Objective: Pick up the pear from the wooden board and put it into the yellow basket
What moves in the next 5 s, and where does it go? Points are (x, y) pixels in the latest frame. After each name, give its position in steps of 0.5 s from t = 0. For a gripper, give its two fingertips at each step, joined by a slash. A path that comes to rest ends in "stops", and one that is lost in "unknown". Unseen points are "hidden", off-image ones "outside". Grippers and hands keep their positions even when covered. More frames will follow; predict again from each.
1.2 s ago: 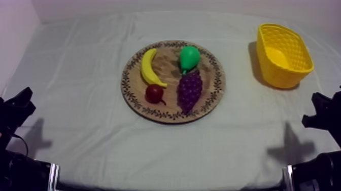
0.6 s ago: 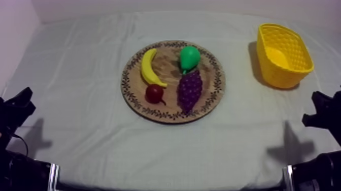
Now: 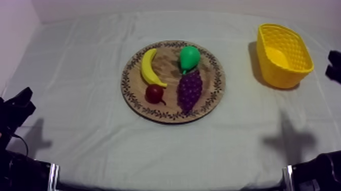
right gripper: (329, 55)/(332, 51) outside outside outside (228, 4)/(273, 3) (218, 12)/(261, 12) (202, 24)/(240, 28) (186, 37)/(218, 44) (179, 47)/(209, 53) (173, 56)/(203, 61) (177, 59)/(201, 63)

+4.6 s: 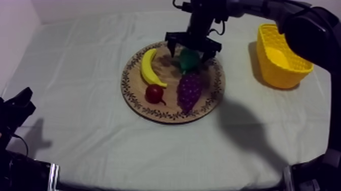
green pear: (190, 58) (190, 58) (194, 48) (238, 4) (262, 33) (281, 63) (273, 53) (273, 54) (277, 55) stops
right gripper: (173, 57)/(202, 62) (178, 59)/(200, 63) (182, 48)/(204, 52) (228, 5)/(249, 9) (260, 18)/(282, 28) (288, 32)/(312, 47) (305, 17)/(327, 36) (328, 33)/(334, 46) (318, 85)/(322, 81) (309, 97)/(312, 93) (309, 97)/(312, 93)

